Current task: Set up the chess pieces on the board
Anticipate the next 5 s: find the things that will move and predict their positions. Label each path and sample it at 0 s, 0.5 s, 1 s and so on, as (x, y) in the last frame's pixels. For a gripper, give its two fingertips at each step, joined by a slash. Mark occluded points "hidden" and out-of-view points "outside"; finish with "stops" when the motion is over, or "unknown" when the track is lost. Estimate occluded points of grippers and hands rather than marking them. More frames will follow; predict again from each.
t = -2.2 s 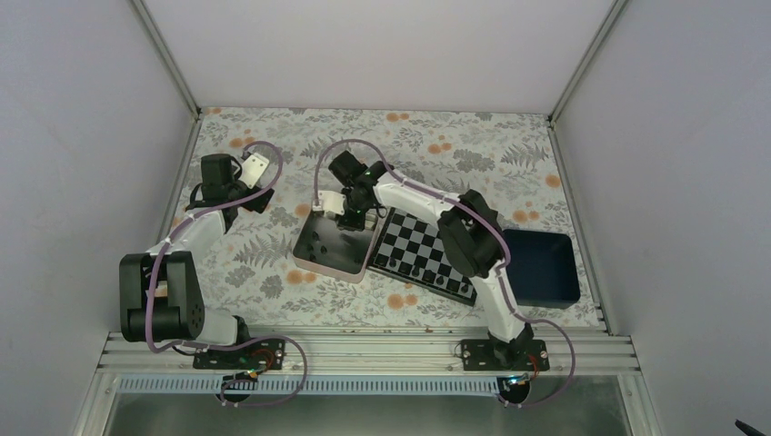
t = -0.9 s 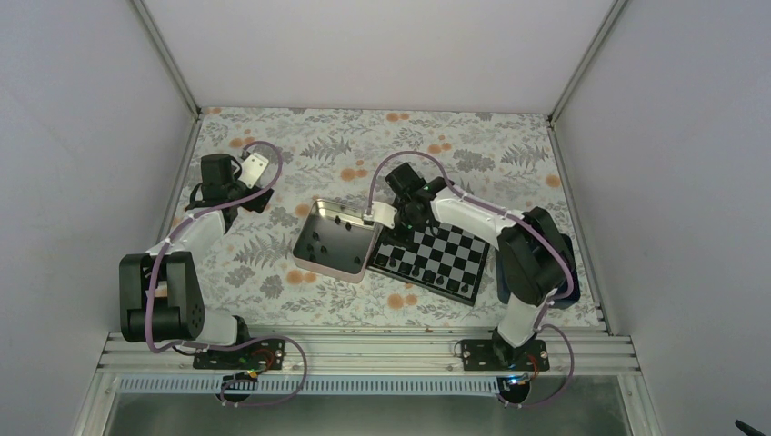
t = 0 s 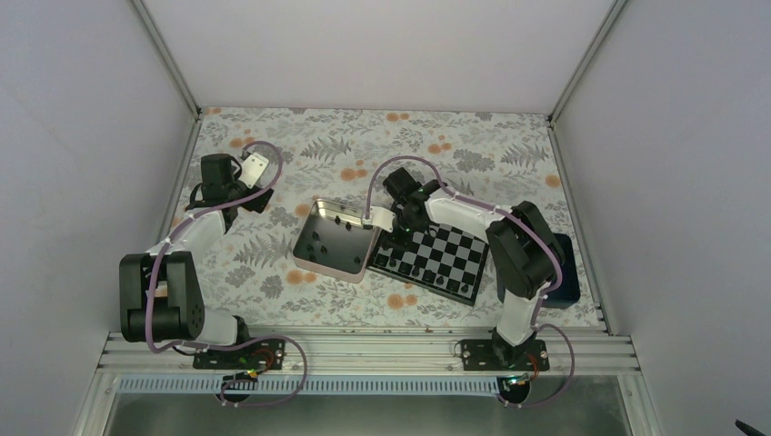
robot's right gripper: (384, 246)/(385, 244) (384, 247)/(384, 244) (385, 253)/(388, 242) (365, 210)/(368, 198) (341, 222)/(342, 211) (349, 228)/(351, 218) (348, 229)/(350, 219) (347, 228)/(348, 226) (370, 222)/(371, 220) (404, 248)/(404, 245) (399, 252)/(399, 250)

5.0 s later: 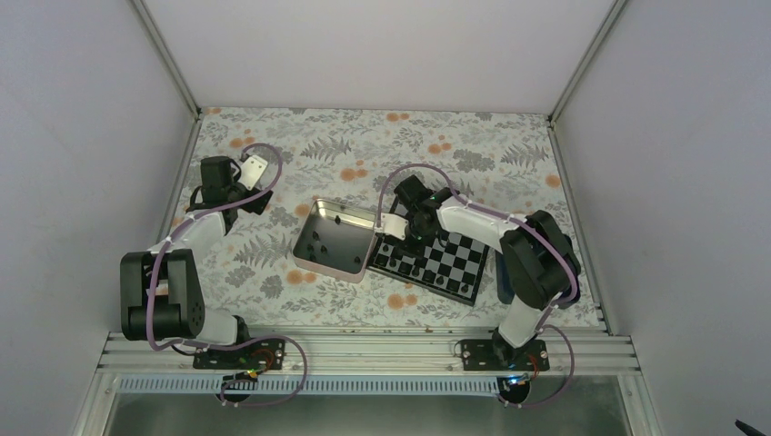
robot's right gripper: (399, 252)/(399, 250) (399, 254)/(400, 250) (395, 244)/(397, 233) (346, 213)/(349, 200) (335, 222)/(337, 210) (335, 223)/(337, 211) (337, 222)/(338, 218) (346, 222)/(347, 220) (409, 220)/(410, 218) (413, 251)/(414, 248) (410, 255)/(411, 253)

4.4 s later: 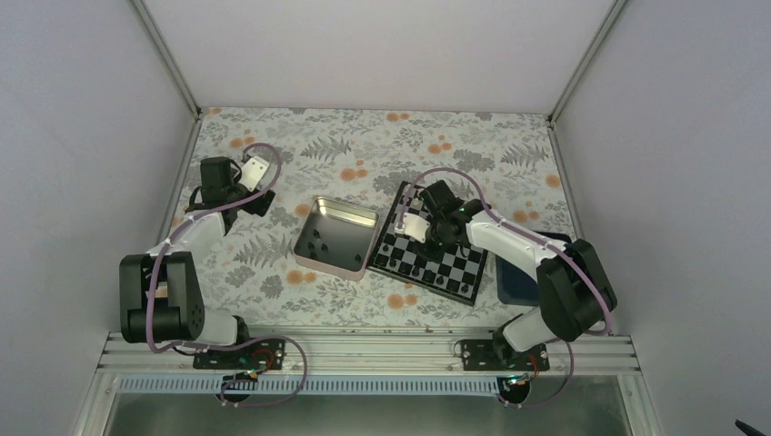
robot's right gripper: (415, 250)/(416, 248) (410, 255)/(411, 252) (408, 255)/(409, 252) (409, 256)/(410, 252) (409, 256)/(411, 249) (408, 237)/(408, 235) (408, 246)/(409, 243) (409, 251)/(410, 246) (409, 251)/(411, 245) (401, 227)/(402, 225) (347, 231)/(348, 222)

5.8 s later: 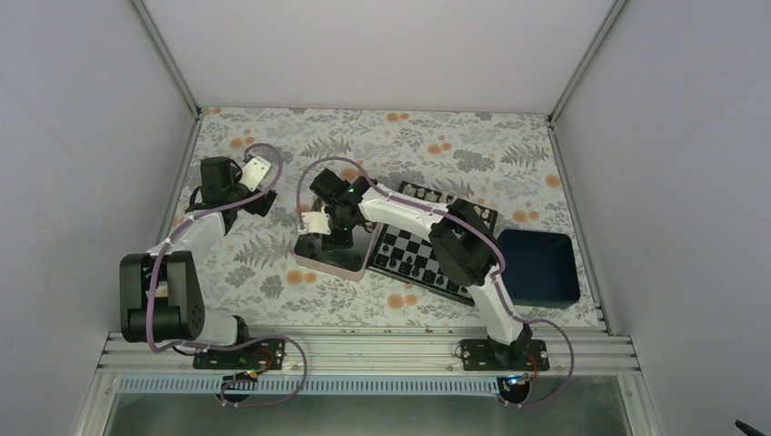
robot's right gripper: (326, 251)/(326, 239) (325, 250)/(325, 245) (338, 245)/(338, 243) (417, 222)/(418, 220) (426, 252)/(426, 250) (422, 258)/(423, 256) (421, 260)/(422, 258) (421, 263)/(423, 257) (415, 244)/(418, 233) (346, 230)/(347, 211) (322, 232)/(322, 215)

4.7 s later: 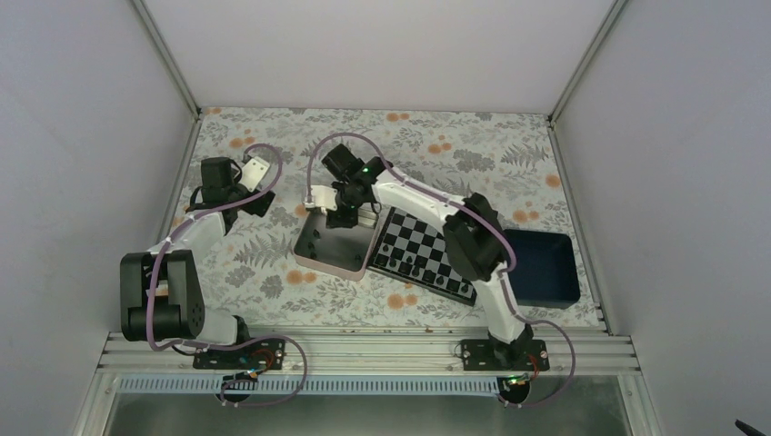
black chess pawn: (316, 234) (316, 234) hidden hidden hidden hidden hidden (434, 264) stops
robot's right gripper: (329, 227)/(330, 210) (314, 233)/(314, 217) (313, 235)/(313, 225) (316, 234)/(316, 232) (363, 213)/(363, 210) (428, 242)/(429, 239) (433, 260)/(434, 258) (431, 262)/(431, 260) (431, 264)/(432, 261) (430, 254)/(433, 245) (411, 250)/(413, 238)

